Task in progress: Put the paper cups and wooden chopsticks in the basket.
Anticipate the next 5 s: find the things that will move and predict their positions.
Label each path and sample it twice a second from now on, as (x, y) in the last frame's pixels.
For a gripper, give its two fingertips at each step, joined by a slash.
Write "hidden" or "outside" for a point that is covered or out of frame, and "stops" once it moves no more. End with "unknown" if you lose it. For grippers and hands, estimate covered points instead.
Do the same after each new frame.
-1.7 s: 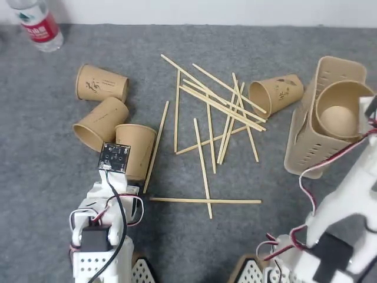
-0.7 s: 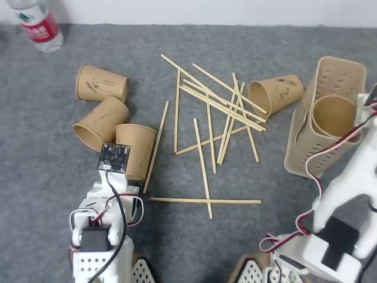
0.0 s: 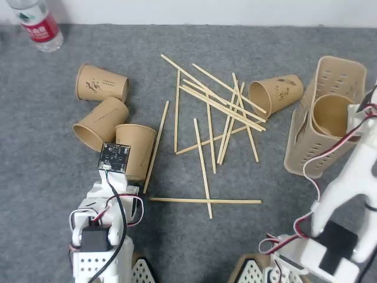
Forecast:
brown paper cup: (333, 121) (333, 121) (333, 121) (333, 121) (333, 121) (334, 121) (335, 121) (339, 122) (342, 122) hidden hidden
printed brown paper cup: (276, 96) (276, 96) (276, 96) (276, 96) (276, 96) (276, 96) (275, 96) (268, 95) (261, 95) (272, 88) (295, 91)
wooden chopstick: (224, 101) (224, 101) (224, 101) (224, 101) (224, 101) (224, 101) (224, 101) (223, 102) (220, 106) stops
right gripper: (354, 120)/(370, 126) (316, 113)/(335, 114) (279, 106)/(299, 102) (250, 100)/(273, 93) (260, 101)/(282, 94) (261, 103)/(283, 96) (265, 104)/(284, 98) (274, 103)/(285, 99) (277, 103)/(281, 102) (290, 92)/(294, 91) (316, 90)/(320, 89)

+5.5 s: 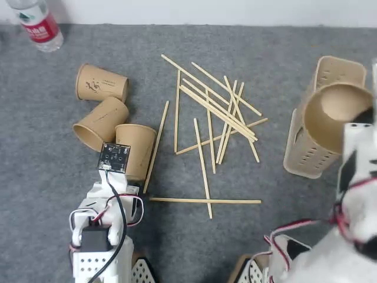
printed brown paper cup: (338, 117) (341, 118) (345, 115) (343, 112) (337, 113) (335, 116) (335, 115) (335, 114) (335, 113) stops
right gripper: (362, 112)/(366, 113) (360, 118)/(365, 119) (357, 116)/(365, 119) (359, 107)/(371, 112) (355, 104)/(370, 111) (347, 107)/(363, 113) (342, 112)/(359, 117) (338, 116)/(355, 121) (338, 119)/(355, 123) (343, 120)/(358, 124) (343, 123)/(356, 126)

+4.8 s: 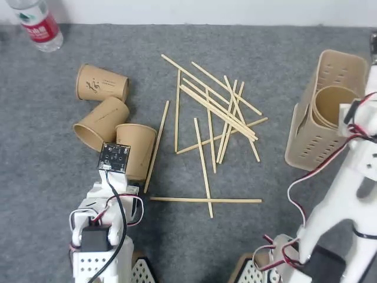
brown paper cup: (334, 114) (334, 115) (325, 123) (345, 130) (355, 130) stops
printed brown paper cup: (336, 110) (336, 110) (326, 120) (347, 126) (358, 125) stops
beige perforated basket: (327, 110) (327, 110) (321, 113) (338, 126) (342, 126) stops
wooden chopstick: (195, 80) (195, 80) (195, 80) (195, 80) (195, 80) (195, 80) (195, 80) (195, 80) (195, 77) (190, 81) (187, 85)
wooden chopstick: (219, 107) (219, 107) (219, 107) (219, 107) (219, 107) (219, 107) (219, 107) (219, 107) (219, 103) (208, 112) (194, 128)
wooden chopstick: (219, 113) (219, 113) (219, 113) (219, 113) (219, 113) (219, 113) (219, 113) (219, 113) (220, 111) (207, 126) (202, 145)
wooden chopstick: (217, 114) (217, 114) (217, 114) (217, 114) (217, 114) (217, 114) (217, 114) (217, 114) (217, 113) (201, 136) (199, 151)
right gripper: (345, 121)/(359, 124) (340, 126)/(350, 129) (334, 133)/(340, 134) (360, 131)/(365, 134) (366, 128)/(375, 131) (360, 125)/(374, 127) (302, 136)/(318, 133) (230, 151)/(248, 143) (202, 168)/(224, 150) (199, 170)/(215, 154) (199, 168)/(207, 160)

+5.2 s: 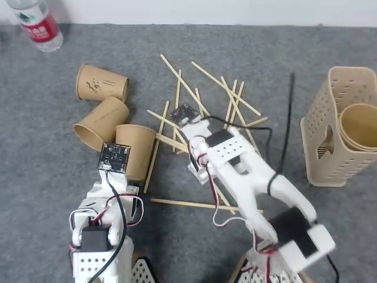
wooden chopstick: (204, 171) (212, 154) (257, 129) (295, 90) (334, 85) (365, 81) hidden (371, 70) (365, 72) hidden hidden
wooden chopstick: (207, 206) (204, 217) stops
wooden chopstick: (201, 153) (188, 148) (190, 150) stops
wooden chopstick: (200, 156) (187, 151) (189, 153) stops
right gripper: (200, 167)/(204, 163) (214, 159)/(218, 156) (254, 134)/(258, 131) (296, 96)/(302, 94) (336, 78)/(342, 78) (370, 62)/(374, 64) (376, 54)/(376, 56) (375, 45)/(376, 49) (370, 46)/(376, 54) (357, 53)/(362, 60) (276, 106)/(288, 101)

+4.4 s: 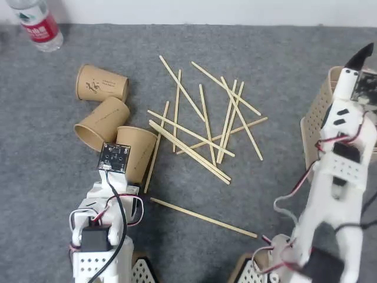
wooden chopstick: (204, 218) (204, 218) (204, 218) (204, 218) (204, 218) (203, 218) (203, 219) (203, 219) (204, 217) (206, 214) (209, 211)
left gripper: (117, 177)/(123, 177) (117, 177)/(123, 177) (116, 177)/(122, 177) (112, 177)/(118, 177) (108, 177)/(114, 177) (107, 177)/(113, 177) (107, 177)/(113, 177) (109, 177)/(115, 177) stops
right gripper: (373, 43)/(376, 52) (292, 95)/(303, 93) (225, 143)/(241, 131) (215, 174)/(229, 160) (205, 205)/(217, 189) (205, 219)/(215, 203) (206, 226)/(215, 212) (205, 225)/(211, 215) (205, 221)/(208, 216) (207, 217)/(210, 212) (208, 213)/(211, 209)

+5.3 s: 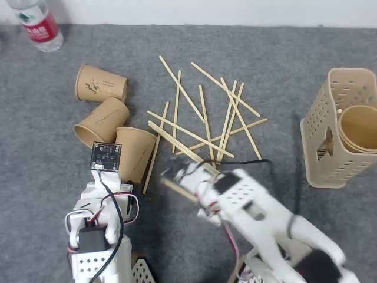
wooden chopstick: (211, 209) (240, 176) (253, 165) (275, 148) (305, 124) (336, 99) (352, 85) (358, 78) (365, 71) (353, 81) (337, 95)
right gripper: (209, 211)/(212, 207) (235, 170)/(240, 168) (249, 155)/(254, 154) (272, 140)/(278, 139) (302, 119)/(311, 118) (333, 98)/(343, 97) (350, 82)/(360, 81) (358, 69)/(366, 70) (366, 56)/(372, 58) (365, 58)/(374, 61) (362, 64)/(376, 69)

